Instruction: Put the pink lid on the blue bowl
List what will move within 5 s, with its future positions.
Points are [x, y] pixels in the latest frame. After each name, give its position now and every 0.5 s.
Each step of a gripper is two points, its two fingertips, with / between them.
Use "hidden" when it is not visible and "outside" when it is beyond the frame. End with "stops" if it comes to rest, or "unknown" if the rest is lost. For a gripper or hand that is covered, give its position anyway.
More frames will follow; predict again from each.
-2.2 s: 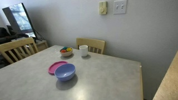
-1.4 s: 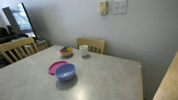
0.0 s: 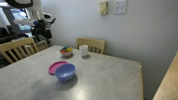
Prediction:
gripper: [49, 43]/[40, 42] [52, 48]/[44, 46] [53, 55]/[48, 51] [53, 55]/[49, 51] [53, 61]/[50, 58] [52, 64]/[50, 62] [53, 64]/[52, 64] [57, 61]/[55, 61] [58, 61]/[57, 61] [58, 63]/[58, 62] [58, 63]/[59, 62]

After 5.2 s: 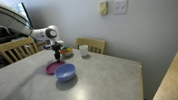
pink lid: [56, 68] [56, 67] [56, 66] [52, 65] [46, 60] [50, 57] [57, 63] [56, 68] [57, 69] [60, 68] [66, 70]
blue bowl: [65, 72] [65, 72] [65, 72] [65, 72] [65, 72] [65, 72] [65, 72] [66, 75] stops
gripper: [59, 63]/[59, 62] [59, 62]/[60, 62] [57, 61]/[57, 61] [52, 61]/[52, 61] [46, 58]/[46, 58] [50, 55]/[49, 55] [58, 59]/[57, 59] [57, 64]/[57, 64] [56, 63]/[56, 63] [61, 61]/[61, 61] [66, 63]/[65, 63]

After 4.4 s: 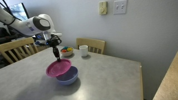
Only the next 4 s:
pink lid: [59, 68] [65, 69] [69, 71] [68, 71] stops
gripper: [60, 61]/[60, 61] [65, 62]/[65, 62] [67, 64]/[66, 64] [66, 66]/[66, 66] [65, 66]/[65, 66] [65, 66]/[64, 66] [62, 67]/[60, 65] [57, 63]/[54, 62] [53, 59]/[48, 58]

